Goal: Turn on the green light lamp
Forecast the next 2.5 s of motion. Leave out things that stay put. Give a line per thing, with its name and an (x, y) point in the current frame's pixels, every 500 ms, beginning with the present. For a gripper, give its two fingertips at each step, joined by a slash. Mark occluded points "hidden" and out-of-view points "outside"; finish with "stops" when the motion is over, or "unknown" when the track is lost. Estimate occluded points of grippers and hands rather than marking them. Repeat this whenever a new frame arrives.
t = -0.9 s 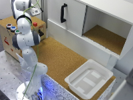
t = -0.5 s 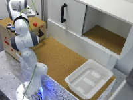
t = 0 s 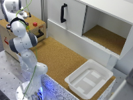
gripper: (20, 22)/(11, 23) (19, 22)/(12, 23) (17, 23)/(16, 23) (17, 25)/(17, 25) (18, 28)/(18, 28) (16, 24)/(16, 24)

